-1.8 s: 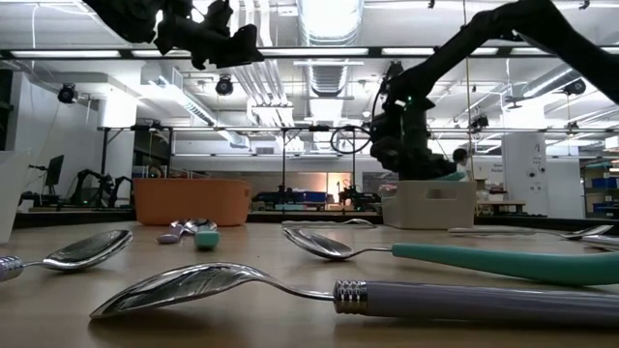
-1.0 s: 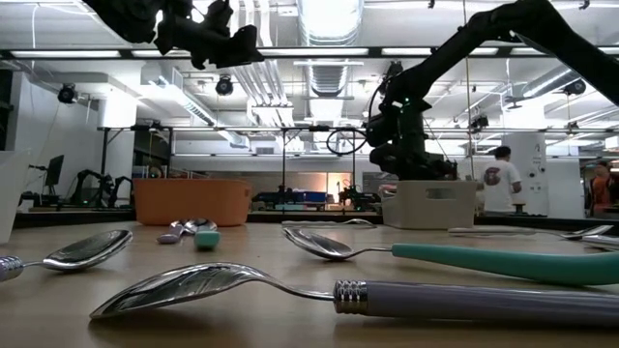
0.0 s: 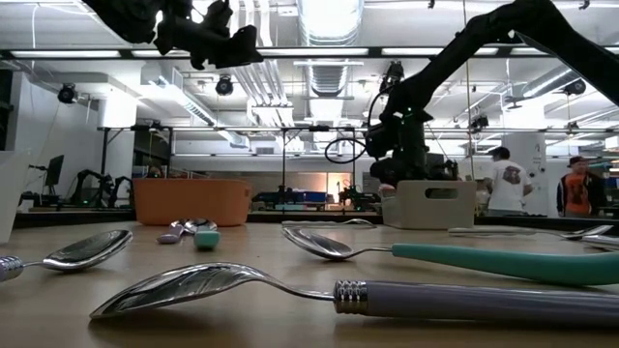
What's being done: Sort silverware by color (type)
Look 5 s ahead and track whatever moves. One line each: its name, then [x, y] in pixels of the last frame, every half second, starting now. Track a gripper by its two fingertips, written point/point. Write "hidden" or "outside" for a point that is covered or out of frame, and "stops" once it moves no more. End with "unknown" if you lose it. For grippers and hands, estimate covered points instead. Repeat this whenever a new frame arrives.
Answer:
gray-handled spoon: [329, 223] [329, 223] [329, 223] [329, 223] [329, 223] [329, 223] [329, 223] [329, 223] [329, 193] [329, 142] [328, 93]
robot's left gripper: [250, 63]/[261, 61] [252, 94]/[262, 91] [266, 97]/[275, 93] [288, 97]/[295, 94] [317, 169]/[322, 172] [331, 204]/[335, 206] [307, 223]/[310, 224] [306, 228]/[307, 228] [310, 204]/[310, 204] [315, 129]/[315, 129] [306, 100]/[306, 100]
robot's right gripper: [412, 216]/[419, 217] [396, 178]/[402, 180] [372, 134]/[377, 136] [379, 125]/[382, 127] [388, 128]/[391, 130] [389, 129]/[391, 130] [388, 128]/[390, 130] [388, 128]/[391, 130] [388, 128]/[391, 130] [382, 112]/[381, 116] [377, 100]/[373, 108]

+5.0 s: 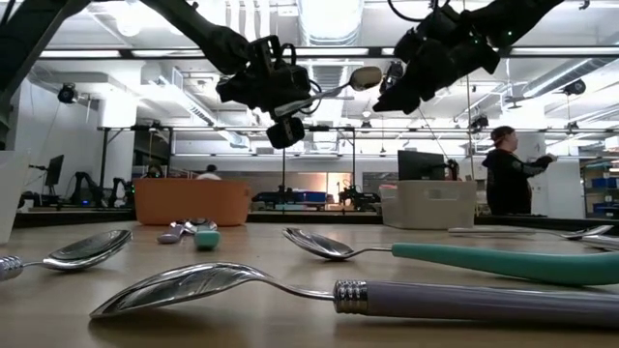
gray-handled spoon: [328, 93] [328, 93] [328, 93] [329, 95] [330, 97] [331, 97] [333, 103] [350, 130] [335, 145] [330, 136] [329, 134]
robot's left gripper: [306, 100]/[306, 100] [307, 100]/[307, 100] [308, 100]/[308, 100] [308, 102]/[308, 102] [310, 106]/[310, 105] [311, 105]/[311, 104] [315, 118]/[314, 107] [323, 122]/[324, 119] [325, 128]/[326, 128] [302, 120]/[304, 122] [317, 116]/[321, 122]
robot's right gripper: [377, 100]/[373, 108] [363, 84]/[359, 88] [354, 98]/[352, 99] [353, 96]/[351, 99] [353, 95]/[350, 97] [351, 95]/[351, 95] [352, 98]/[352, 98] [366, 127]/[366, 127] [348, 146]/[349, 147] [342, 138]/[342, 138] [341, 136]/[341, 137]

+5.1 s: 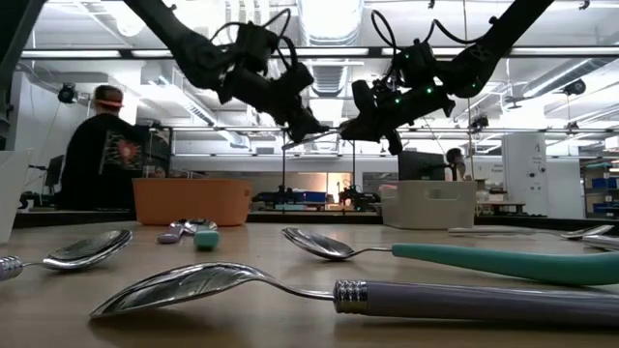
robot's left gripper: [316, 123]/[321, 130] [320, 132]/[325, 140] [317, 135]/[320, 140] [316, 141]/[316, 141] [313, 138]/[313, 138] [259, 146]/[259, 146] [186, 173]/[186, 173] [183, 199]/[183, 199] [194, 207]/[194, 207] stops

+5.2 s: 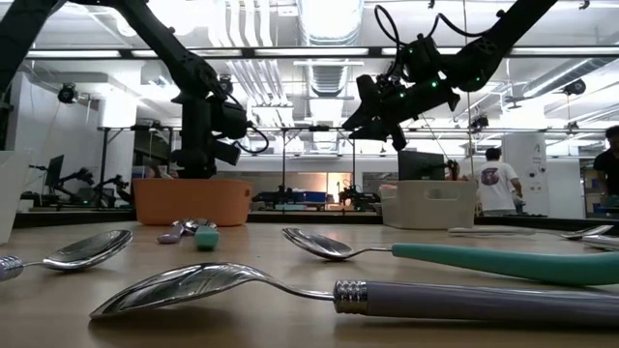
robot's left gripper: [195, 207]/[195, 207] [194, 207]/[193, 207] [195, 206]/[193, 206] [241, 159]/[243, 155] [258, 115]/[259, 108] [239, 106]/[235, 98] [243, 74]/[236, 62] [240, 64]/[232, 51] [240, 66]/[232, 53] stops
robot's right gripper: [342, 128]/[348, 136] [342, 128]/[348, 136] [342, 128]/[348, 136] [337, 111]/[341, 121] [326, 77]/[328, 90] [312, 68]/[318, 81] [351, 87]/[361, 103] [551, 106]/[561, 118] outside outside outside

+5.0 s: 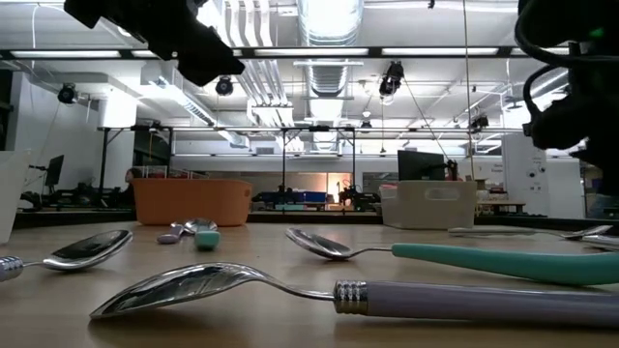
gray-handled spoon: [615, 244] [615, 244] [611, 244] [588, 242] [539, 229] [460, 190] [413, 148] [374, 107] [335, 65] [322, 66] [309, 72]
robot's left gripper: [241, 68]/[231, 57] [246, 64]/[235, 56] [246, 63]/[235, 58] [250, 65]/[239, 62] [255, 58]/[244, 55] [261, 46]/[251, 41] [276, 39]/[269, 34] [293, 63]/[291, 59] [311, 48]/[310, 41] [346, 61]/[347, 57] [331, 71]/[331, 71]
robot's right gripper: outside [614, 250]/outside [604, 263]/outside [588, 260]/[596, 260] [520, 215]/[526, 217] [417, 149]/[421, 151] [389, 111]/[392, 112] [342, 37]/[344, 39] [330, 9]/[331, 12] [319, 13]/[320, 16] [319, 18]/[323, 24]

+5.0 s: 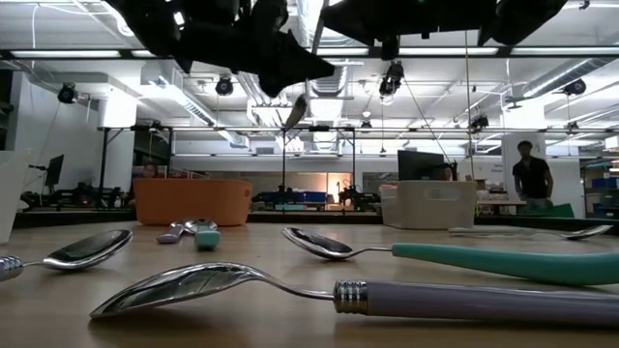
gray-handled spoon: [309, 72] [275, 104] [279, 99] [276, 100] [272, 96] [266, 93] [263, 94] [260, 104] [254, 117] [254, 118] [264, 111]
robot's left gripper: [331, 71]/[331, 71] [291, 120]/[291, 120] [295, 117]/[295, 117] [289, 121]/[289, 121] [286, 118]/[286, 118] [289, 103]/[289, 103] [280, 113]/[280, 113] [281, 131]/[281, 131] [269, 142]/[269, 142] [266, 143]/[266, 144] [271, 137]/[271, 137]
robot's right gripper: [319, 18]/[323, 24] [343, 40]/[348, 49] [341, 42]/[348, 51] [315, 52]/[322, 61] [300, 67]/[305, 77] [321, 79]/[323, 85] [337, 71]/[338, 74] [337, 53]/[338, 58] [313, 52]/[315, 59] [291, 66]/[295, 80] [294, 106]/[299, 115]

